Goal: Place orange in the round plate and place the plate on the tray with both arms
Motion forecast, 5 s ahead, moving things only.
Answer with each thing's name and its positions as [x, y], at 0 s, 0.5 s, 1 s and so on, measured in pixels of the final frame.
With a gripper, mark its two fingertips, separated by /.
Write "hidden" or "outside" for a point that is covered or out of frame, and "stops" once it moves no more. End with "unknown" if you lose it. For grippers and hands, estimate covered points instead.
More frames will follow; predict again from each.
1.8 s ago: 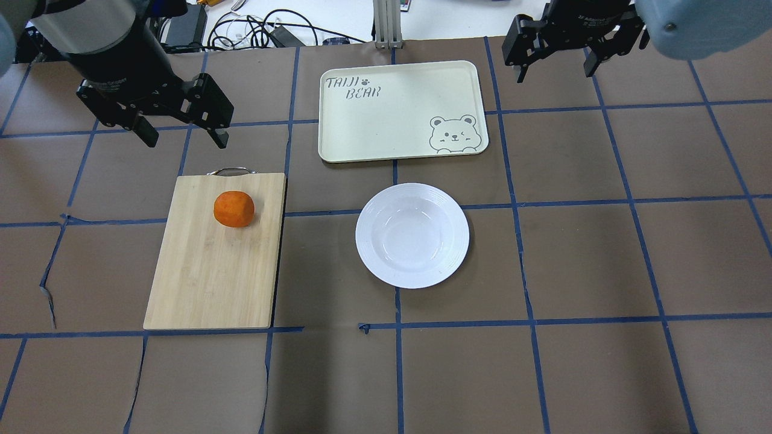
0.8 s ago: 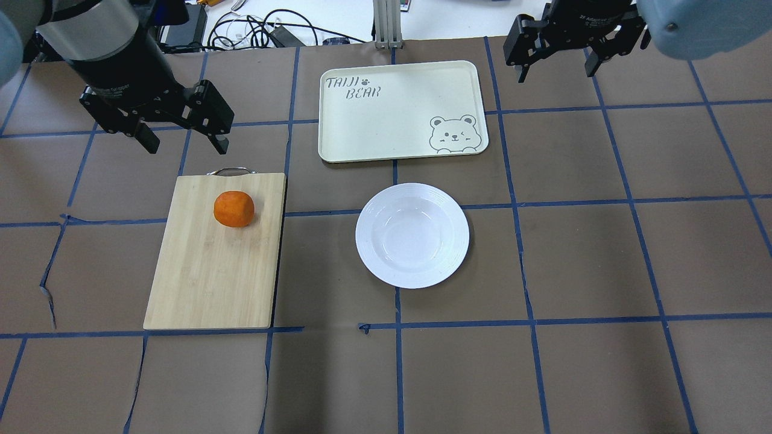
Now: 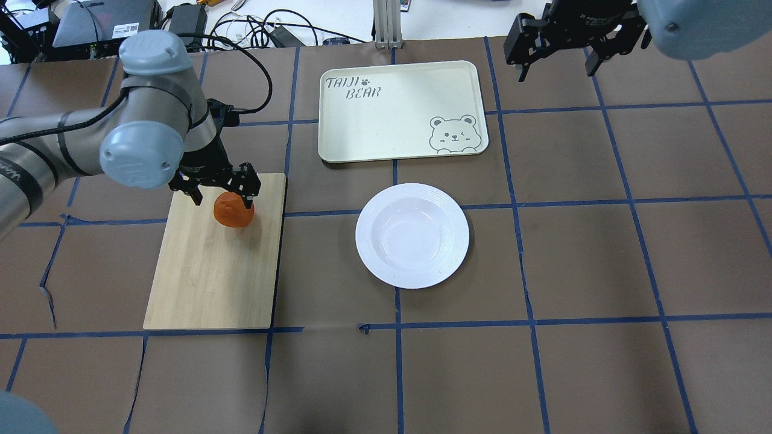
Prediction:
orange: [234, 209] [235, 209] [231, 205] [211, 202] [227, 192] [284, 190] [381, 221] [412, 241] stops
robot's left gripper: [202, 201]/[248, 204] [217, 210]/[259, 213] [212, 206]/[254, 211] [193, 204]/[233, 208] [203, 200]/[235, 201] [271, 191]/[305, 191] [371, 223]/[405, 220] [392, 241]/[432, 238] [345, 190]/[393, 184] [258, 150]/[317, 145] [218, 152]/[282, 143]
robot's right gripper: [522, 76]/[585, 72] [522, 77]/[585, 72] [519, 78]/[581, 74] [518, 79]/[580, 74] [518, 79]/[580, 75] [517, 79]/[580, 75] [519, 78]/[581, 73] [518, 77]/[580, 71] [519, 71]/[582, 64] [519, 77]/[580, 73] [488, 113]/[539, 117]

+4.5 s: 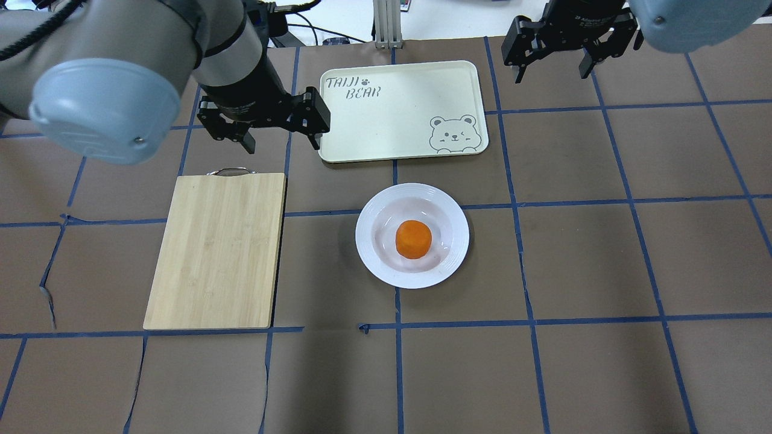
orange: [413, 239] [413, 239] [413, 239] [413, 239] [413, 239] [414, 238] [413, 225] [410, 197] [410, 147] [405, 102] [393, 100]
white round plate: [413, 235] [413, 235] [413, 235] [413, 235] [413, 235] [413, 234] [413, 221] [413, 194] [413, 142] [410, 97] [406, 96]
robot's left gripper: [256, 150]/[315, 145] [216, 151]/[280, 142] [185, 127]/[249, 120] [182, 135]/[246, 129] stops
robot's right gripper: [518, 78]/[579, 74] [486, 115]/[536, 120] [455, 189]/[494, 197] [436, 228]/[471, 236] [436, 234]/[469, 242] [440, 240]/[456, 245] [440, 234]/[444, 235] [445, 201]/[449, 202] [445, 150]/[448, 151] [438, 106]/[441, 107] [436, 104]/[440, 106]

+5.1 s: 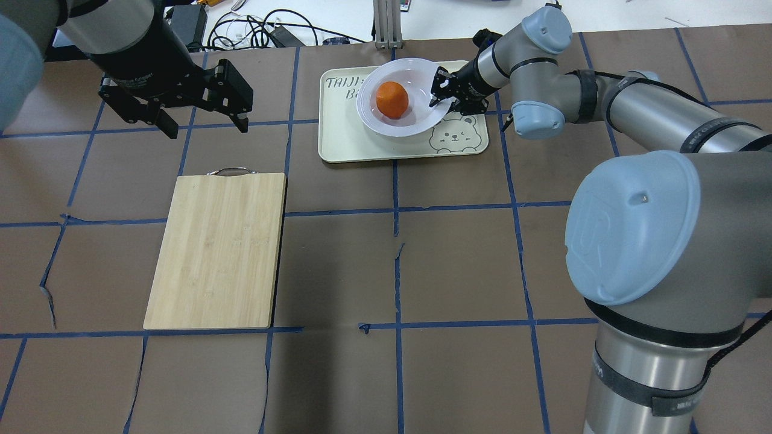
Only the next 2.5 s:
robot's right gripper: [435, 105]/[441, 108] [434, 88]/[465, 108] [491, 78]/[533, 88] [511, 83]/[569, 84] [527, 99]/[593, 96] [525, 101]/[592, 95]

